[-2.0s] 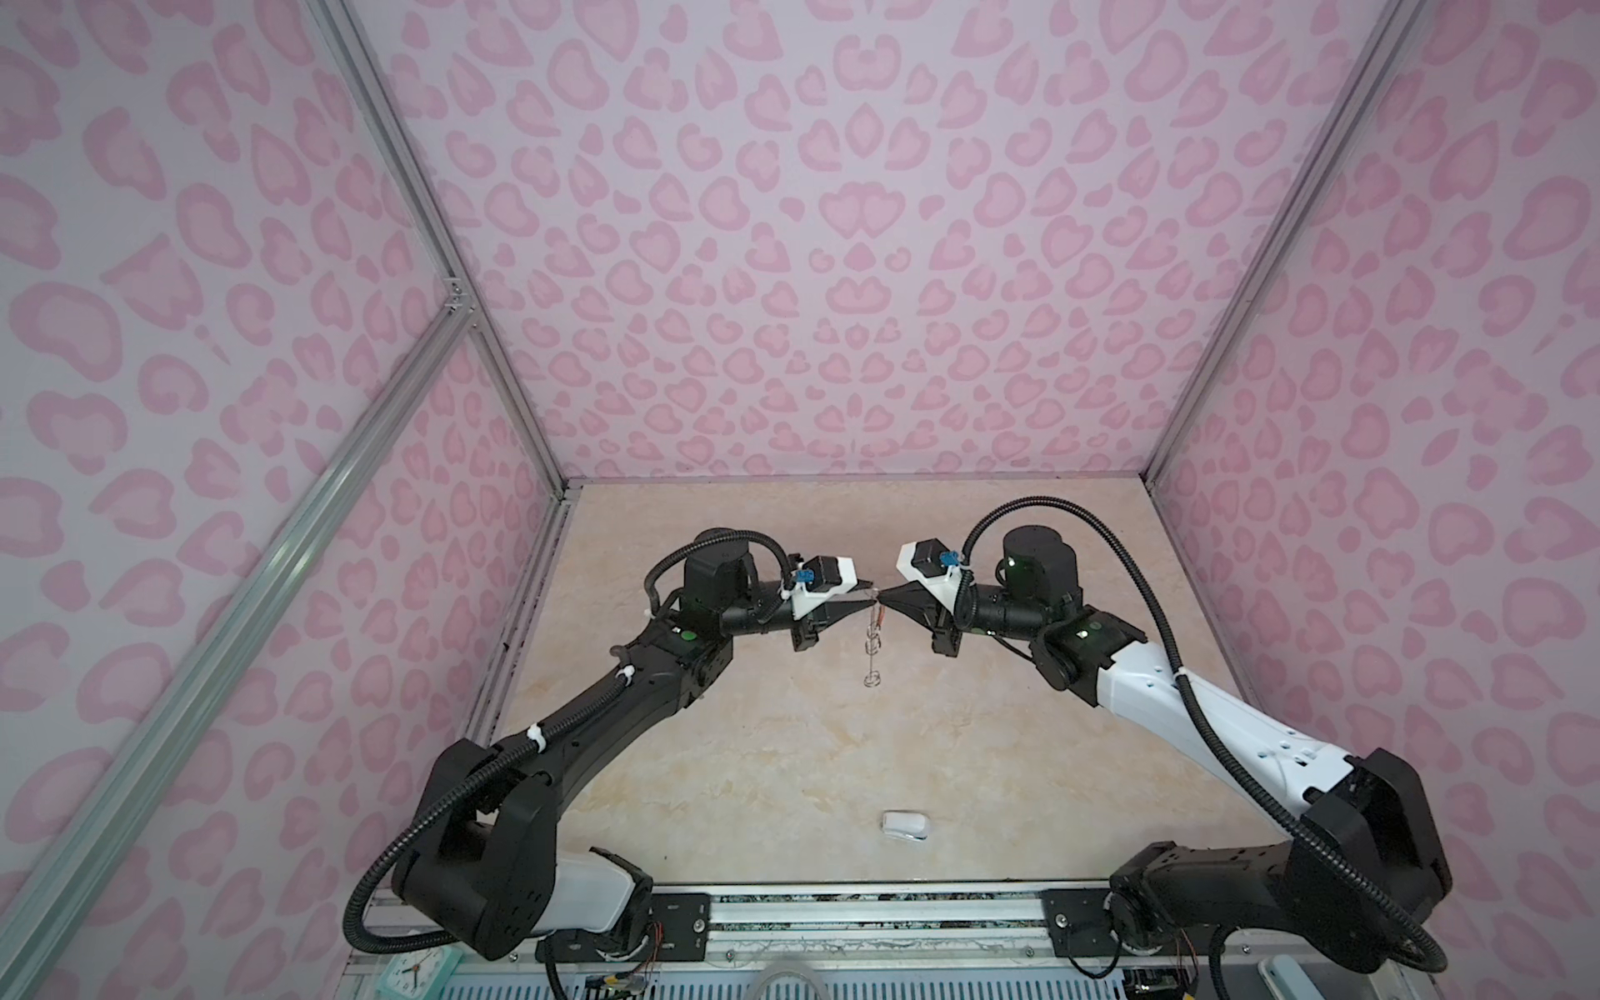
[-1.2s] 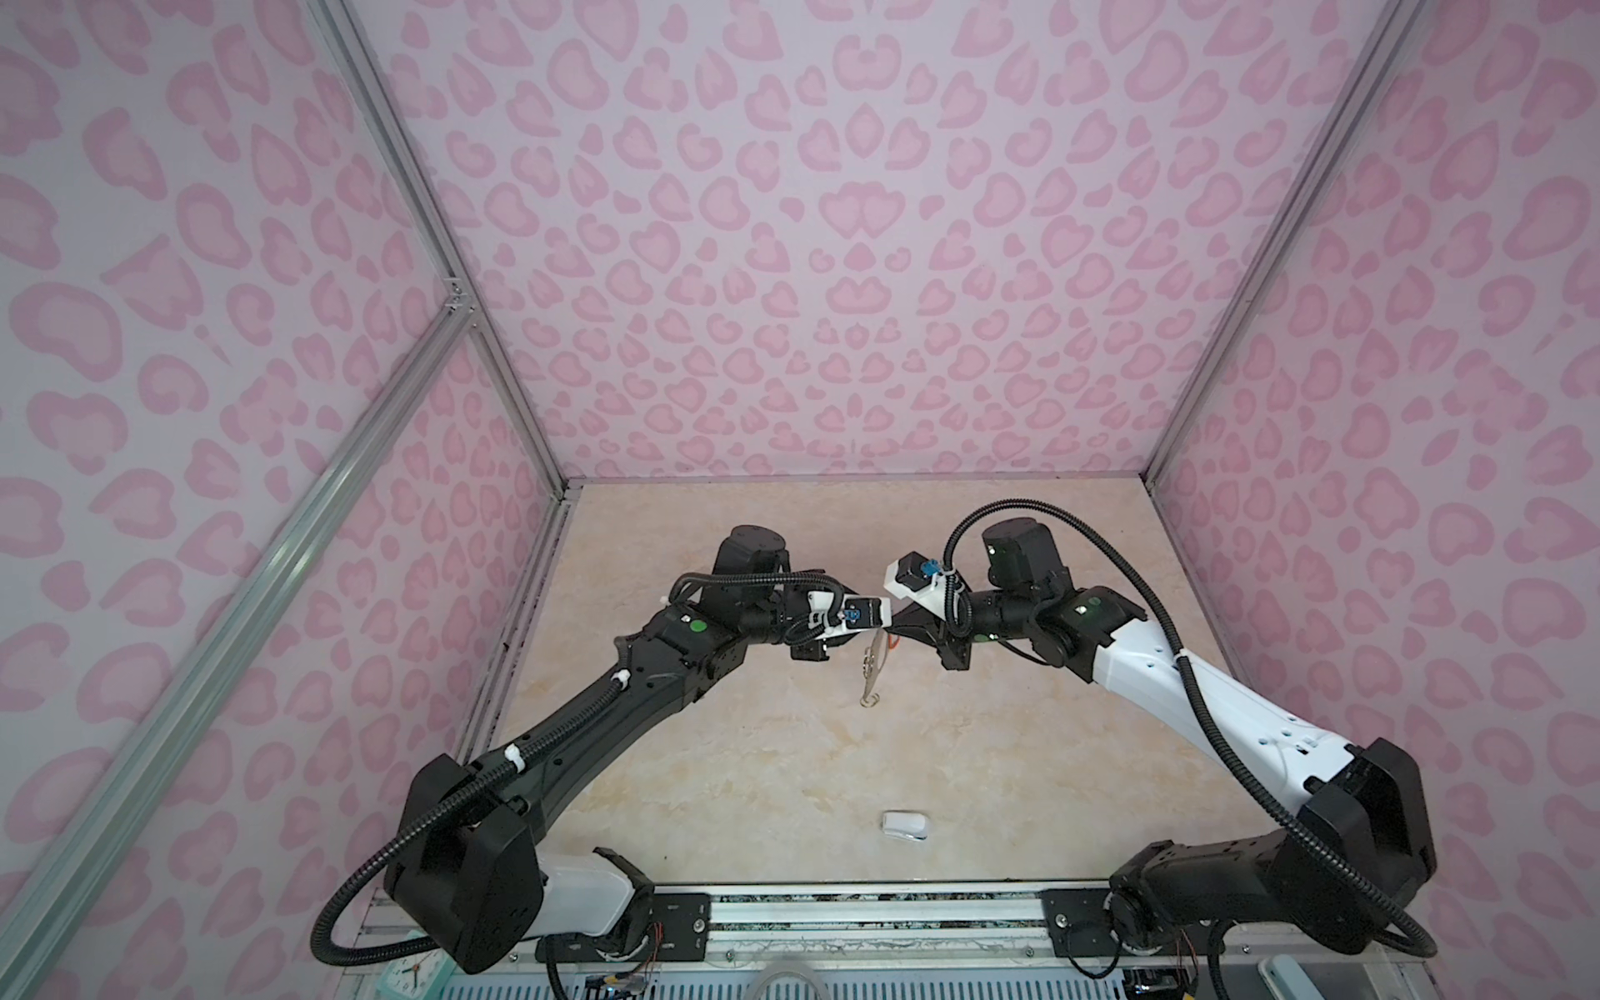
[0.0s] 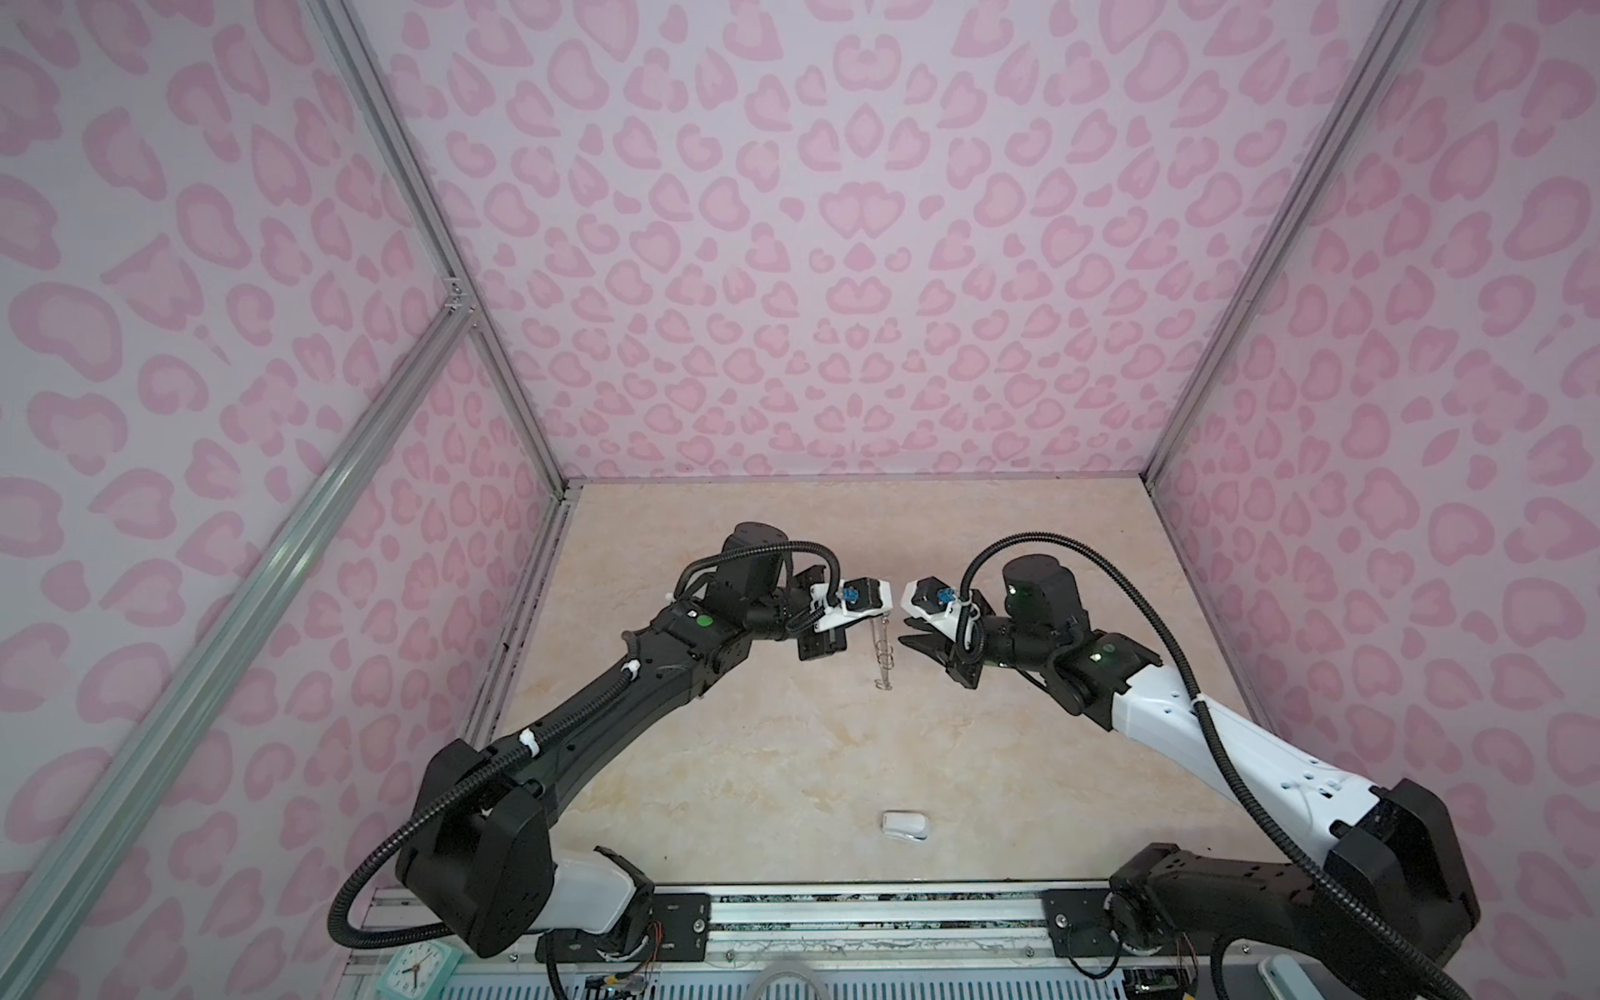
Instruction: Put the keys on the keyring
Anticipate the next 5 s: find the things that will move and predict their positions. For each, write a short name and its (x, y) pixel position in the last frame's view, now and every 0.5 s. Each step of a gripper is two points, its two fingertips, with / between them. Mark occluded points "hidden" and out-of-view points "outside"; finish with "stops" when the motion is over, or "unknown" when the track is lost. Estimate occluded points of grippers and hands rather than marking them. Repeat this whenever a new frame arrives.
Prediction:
robot's right gripper: (900, 639)/(905, 625) (893, 602)/(899, 589) (885, 593)/(887, 589) (882, 604)/(882, 604) (888, 615)/(890, 609) (889, 617)/(889, 616) (891, 623)/(891, 623) (891, 632)/(891, 632) (890, 636)/(890, 636) (907, 634)/(910, 621) (904, 620)/(909, 607)

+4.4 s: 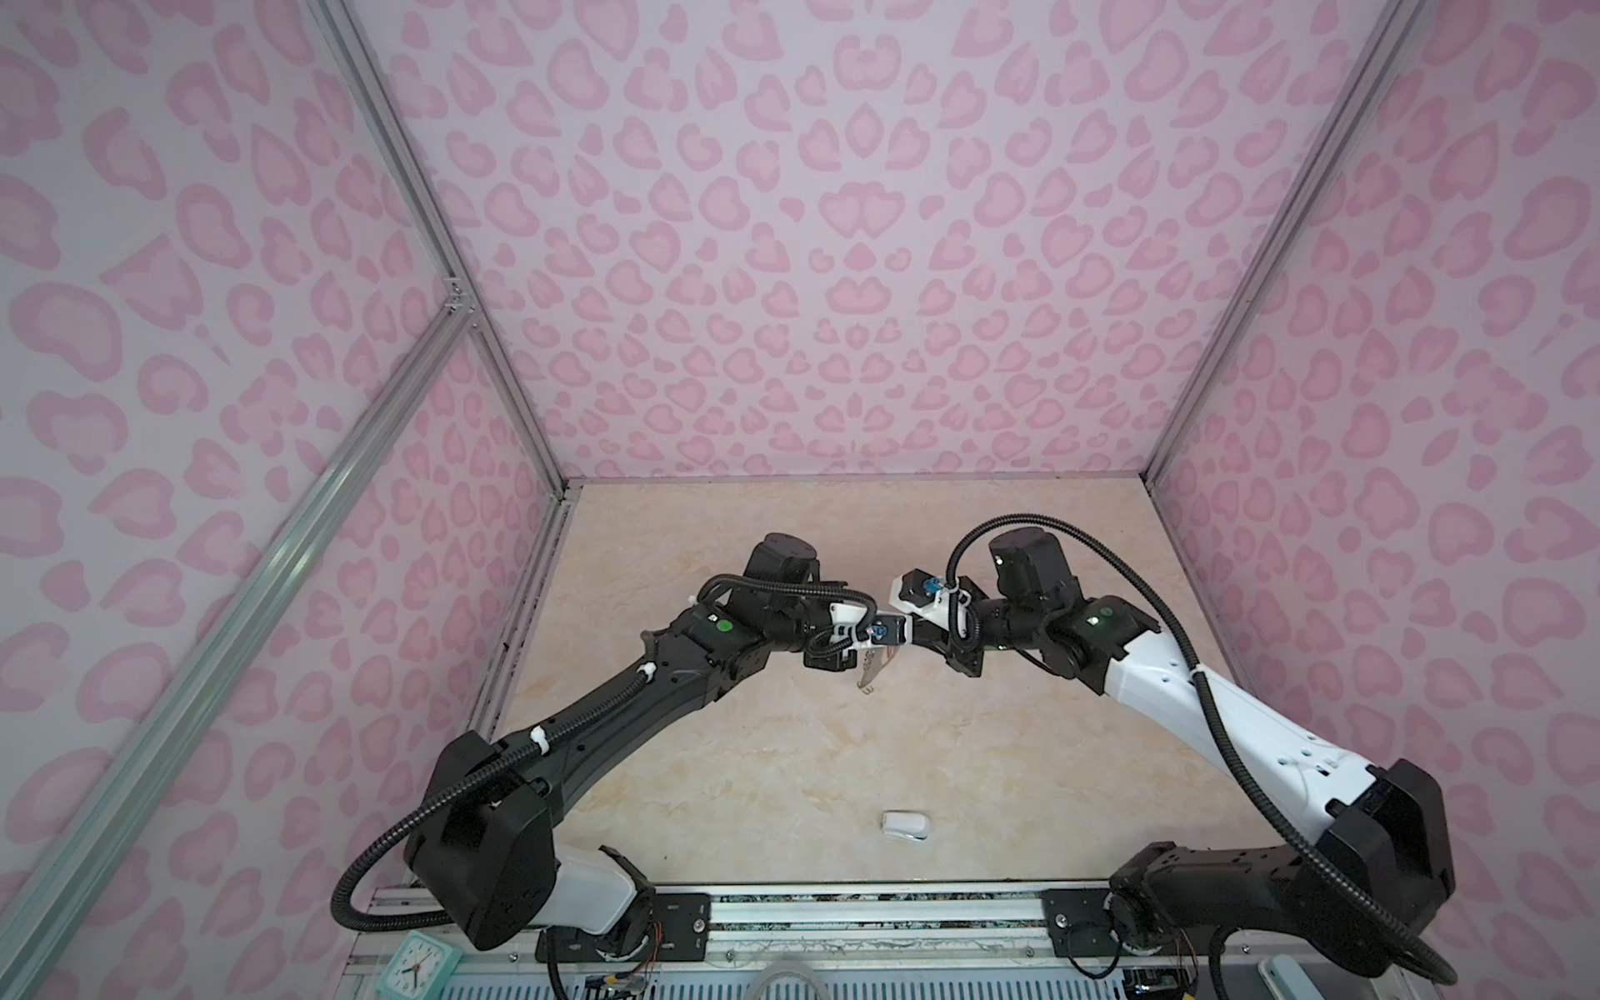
metal keyring plate: (875, 657) (875, 642) (875, 626) (870, 620) (870, 622) (872, 623) (867, 628) (878, 628) (880, 629) (875, 632) (867, 637)
robot's left gripper: (883, 623)/(883, 624) (879, 601)/(879, 602) (883, 583)/(883, 583) (884, 583)/(884, 583) (883, 578)/(883, 579) (879, 579)/(879, 579) (875, 586)/(875, 587) (874, 588)/(874, 588) (874, 594)/(874, 594) stops
robot's right gripper: (899, 636)/(901, 625) (908, 622)/(913, 609) (893, 619)/(900, 602) (884, 608)/(893, 588) (879, 602)/(884, 591) (884, 596)/(884, 595) stops

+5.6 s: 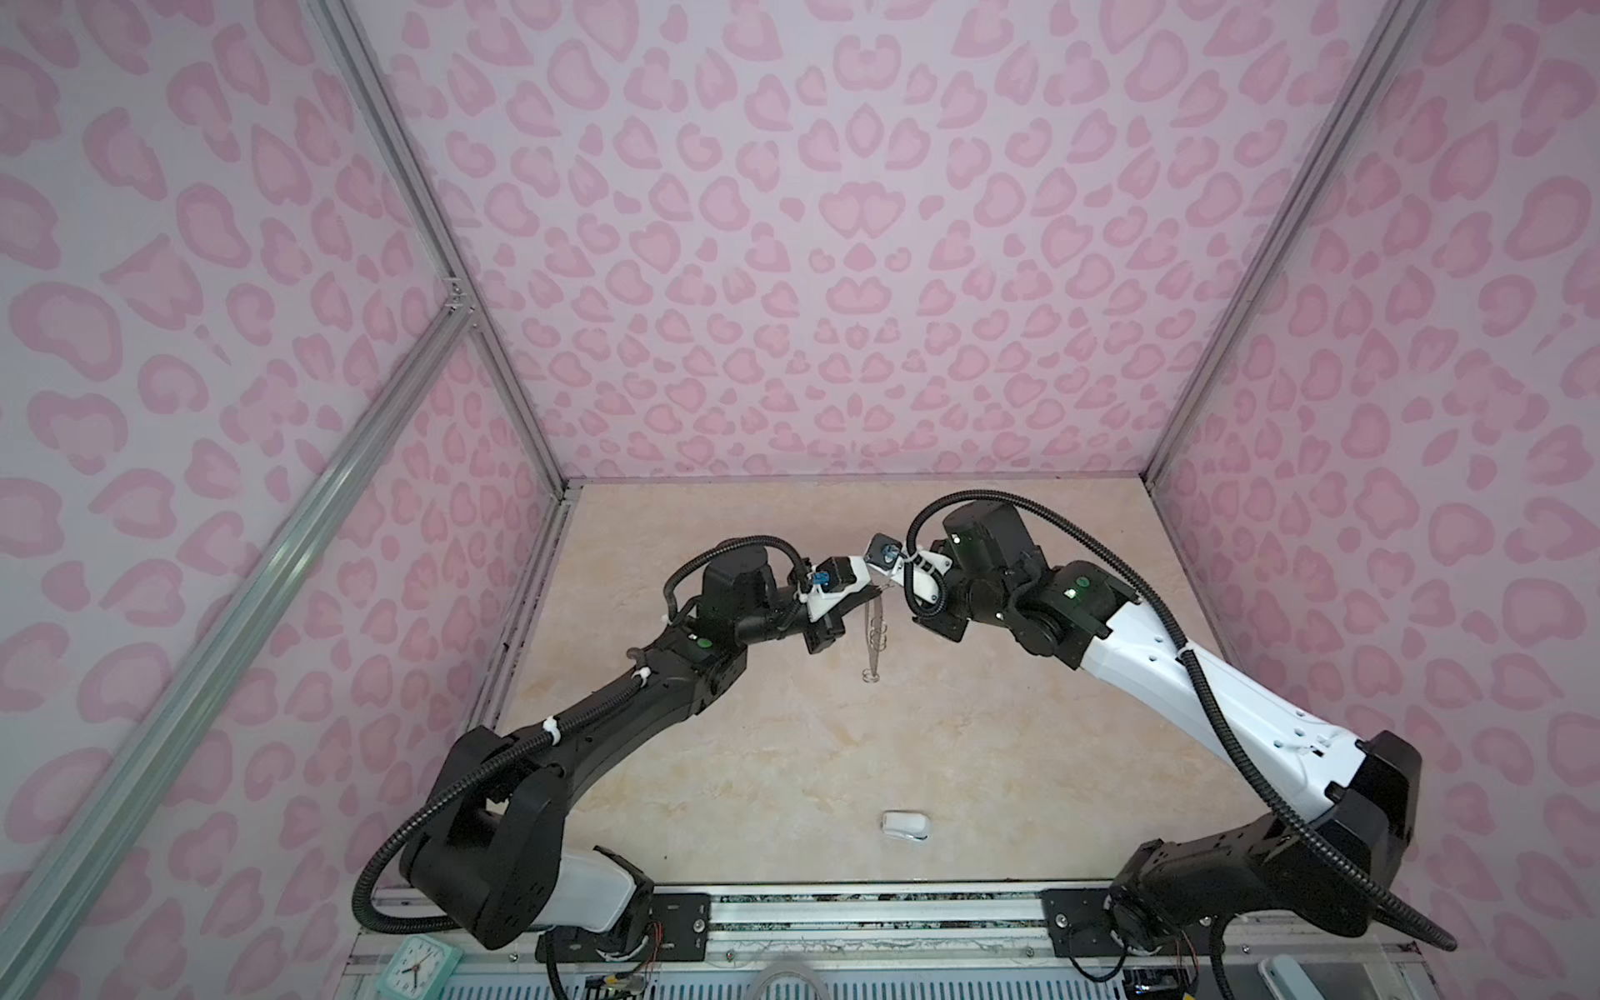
robot's left gripper: (882, 594)/(882, 595) (886, 602)/(886, 603) (886, 607)/(886, 608) (882, 609)/(883, 609) (879, 608)/(879, 608) (878, 605)/(878, 606) (877, 604)/(877, 604) (877, 604)/(877, 605) (878, 611)/(878, 612) (877, 622)/(878, 622) (881, 628)/(881, 628)
robot's right gripper: (899, 588)/(899, 588) (897, 593)/(898, 592) (894, 599)/(894, 598) (891, 602)/(891, 602) (889, 628)/(889, 627) (891, 618)/(892, 618) stops

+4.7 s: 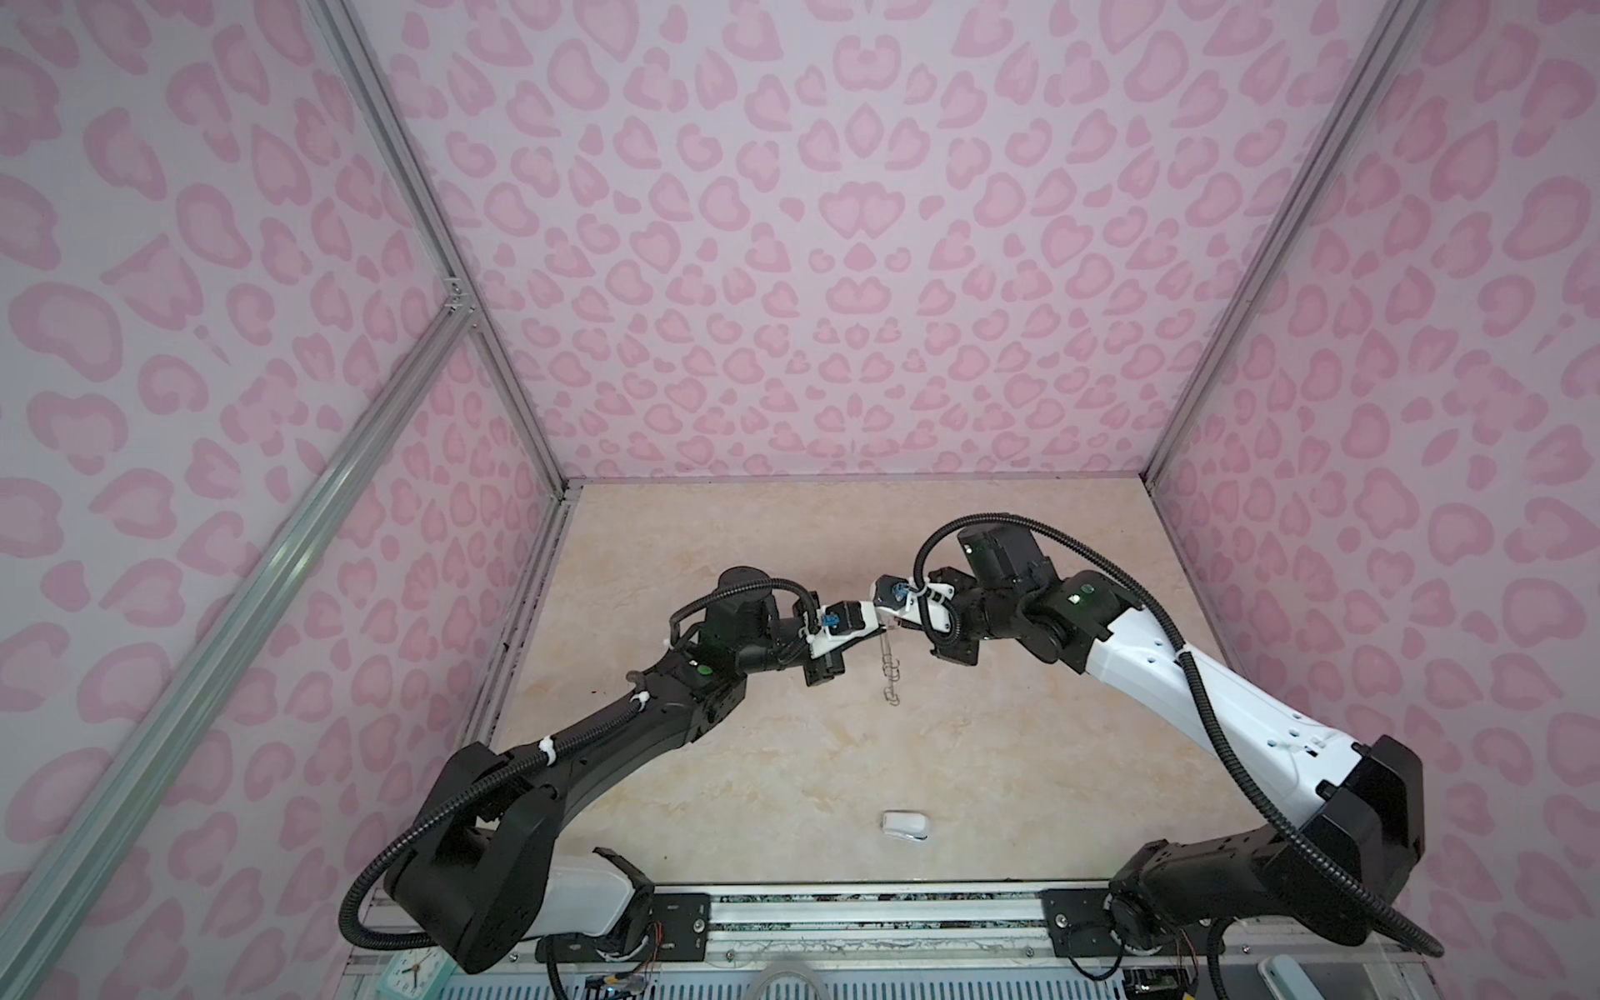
metal keyring plate: (890, 657) (877, 654) (880, 651) (880, 652) (880, 644) (874, 647) (886, 648) (896, 651) (856, 657) (819, 656) (872, 663)
key with red tag: (892, 652) (890, 650) (890, 649) (890, 652) (896, 642) (895, 642) (900, 645) (904, 647) (870, 655) (845, 656) (926, 654)
robot's left gripper: (882, 628)/(882, 628) (880, 625)/(880, 626) (880, 620)/(880, 621) (882, 620)/(882, 620) (880, 618)/(881, 619) (879, 619)/(879, 619) (880, 620)/(880, 620) (876, 611)/(881, 631) (831, 585)/(841, 602) (788, 567)/(801, 581) (779, 565)/(793, 578)
robot's right gripper: (904, 620)/(904, 620) (903, 627)/(903, 626) (899, 634)/(899, 633) (896, 633)/(896, 633) (896, 621)/(896, 620) (894, 624)/(894, 624) (898, 626)/(898, 626) (900, 624)/(900, 624) (883, 613)/(883, 612) (864, 619)/(864, 619) (934, 652)/(934, 651)

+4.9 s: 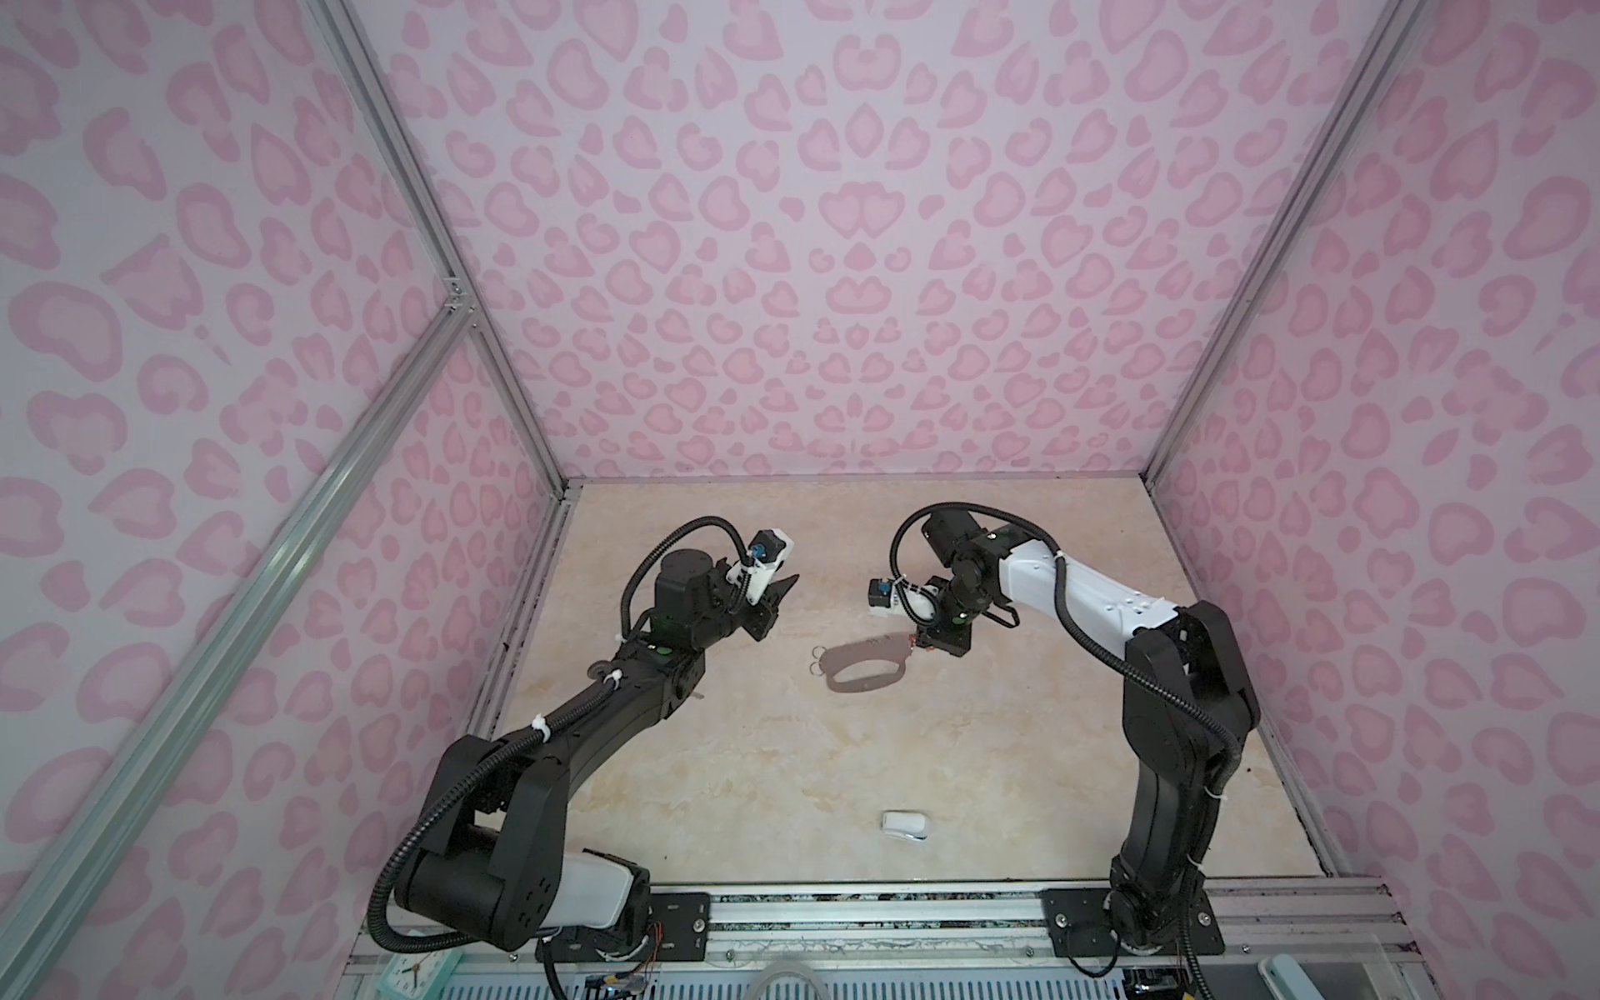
metal keyring plate: (863, 662) (908, 665) stops
key with red tag: (915, 650) (968, 670) (975, 670) (984, 676) stops
robot's left gripper: (783, 564)/(796, 577) (773, 564)/(786, 576) (762, 566)/(776, 577) (725, 571)/(751, 581) (692, 615)/(721, 608) (670, 647)/(695, 634) (676, 647)/(698, 634) (677, 640)/(702, 630) (682, 621)/(706, 613) (688, 618)/(712, 612) (695, 616)/(718, 612)
robot's right gripper: (921, 643)/(921, 643) (965, 673)/(965, 672) (979, 677)/(979, 675) (1015, 684)/(1022, 666) (972, 640)/(981, 623) (887, 651)/(893, 640) (864, 647)/(871, 640) (869, 646)/(873, 635) (886, 654)/(885, 642) (875, 649)/(873, 638) (873, 649)/(872, 648)

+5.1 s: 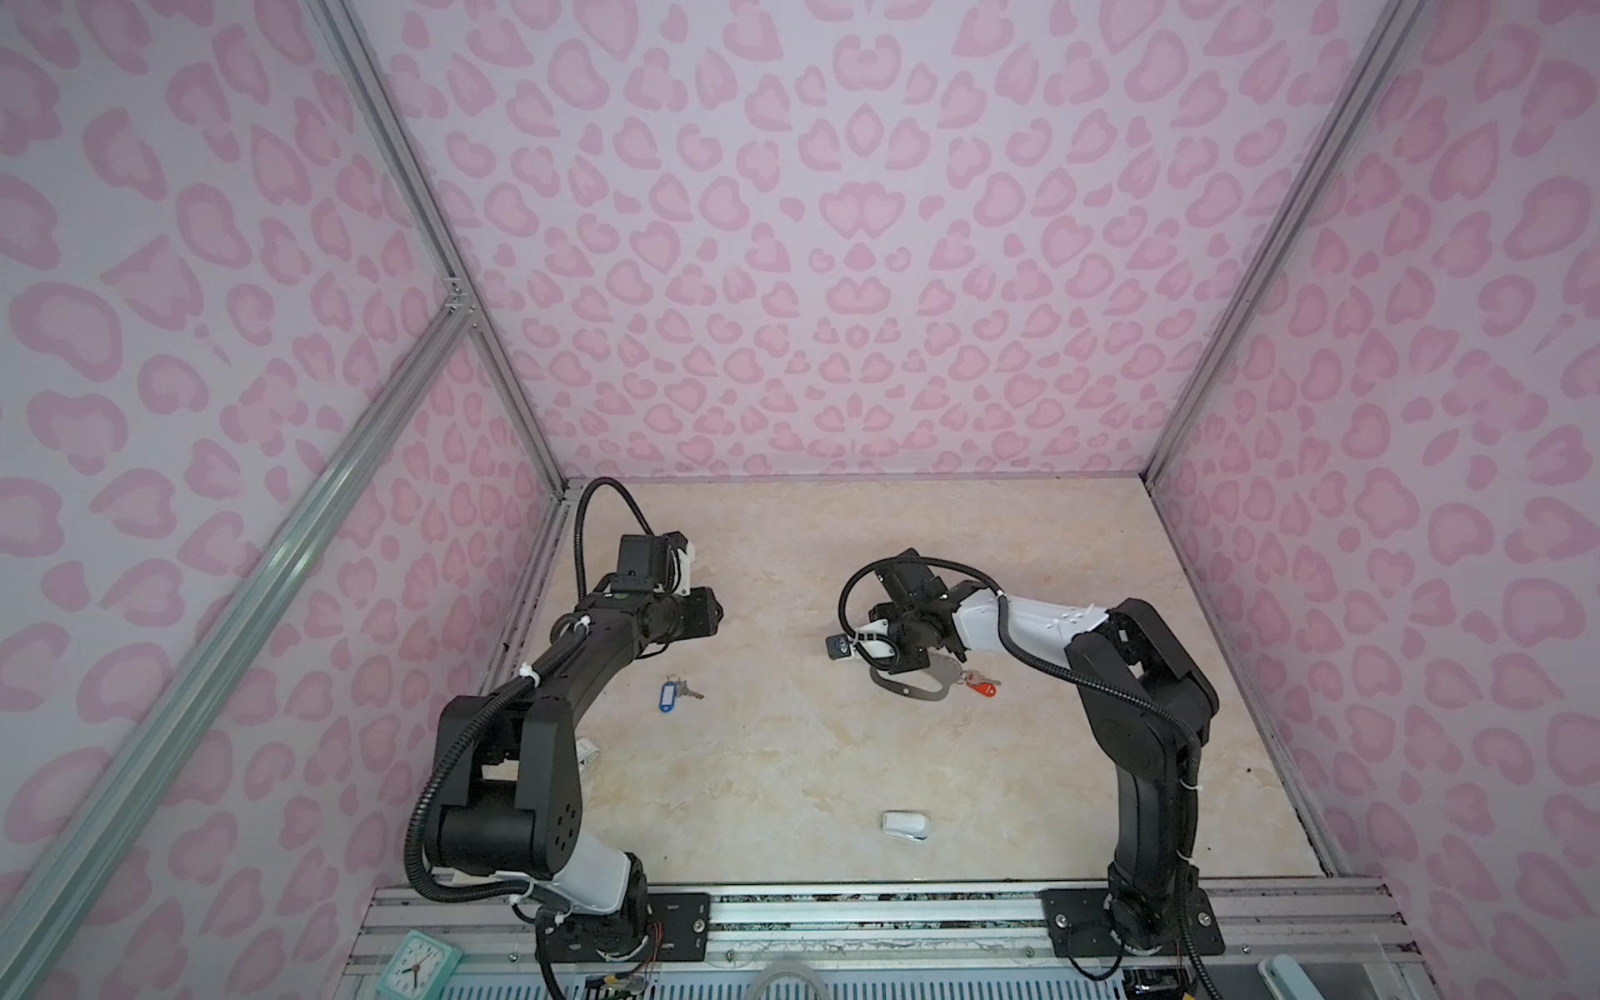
metal keyring plate: (912, 667) (924, 664) (934, 665) (943, 679) (933, 678) (927, 680) (921, 682) (916, 681) stops
key with red tag: (980, 685) (974, 685) (945, 692) (921, 699) stops
robot's left gripper: (699, 616)/(721, 613) (772, 617)/(792, 628) (883, 622)/(890, 645) (916, 636)/(919, 653) (924, 651)/(926, 672) (922, 649)/(926, 674) (923, 645)/(928, 671) (921, 649)/(924, 664) (912, 635)/(916, 651) (915, 642)/(919, 656) (916, 650)/(916, 651)
robot's right gripper: (875, 648)/(874, 648) (910, 635)/(910, 635) (950, 649)/(950, 649) (954, 651)/(954, 651) (950, 646)/(950, 646) (948, 650)/(948, 650) (939, 656)/(939, 656) (935, 650)/(935, 650) (929, 656)/(929, 655) stops

